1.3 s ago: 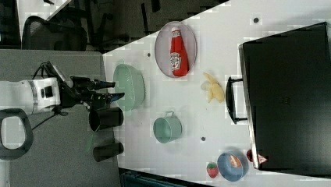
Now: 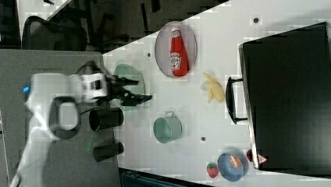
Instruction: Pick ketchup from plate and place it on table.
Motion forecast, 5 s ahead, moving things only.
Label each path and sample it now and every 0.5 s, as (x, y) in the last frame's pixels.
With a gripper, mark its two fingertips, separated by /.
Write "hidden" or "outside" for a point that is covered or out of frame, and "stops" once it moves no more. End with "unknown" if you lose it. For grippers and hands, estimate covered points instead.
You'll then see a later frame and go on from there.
red ketchup bottle: (178, 55) (178, 55) (178, 55) (178, 54) (177, 53) (176, 51) (163, 54) (149, 65) (141, 86) (152, 97) (172, 104)
black robot gripper: (152, 97)/(139, 83) (168, 86)/(157, 79) (180, 74)/(172, 72) (182, 61)/(175, 58) (183, 57)/(177, 55) (185, 54)/(178, 52) (174, 57)/(167, 55) (161, 69)/(154, 67) (154, 90)/(146, 89) (162, 101)/(154, 100) (177, 108)/(171, 106)

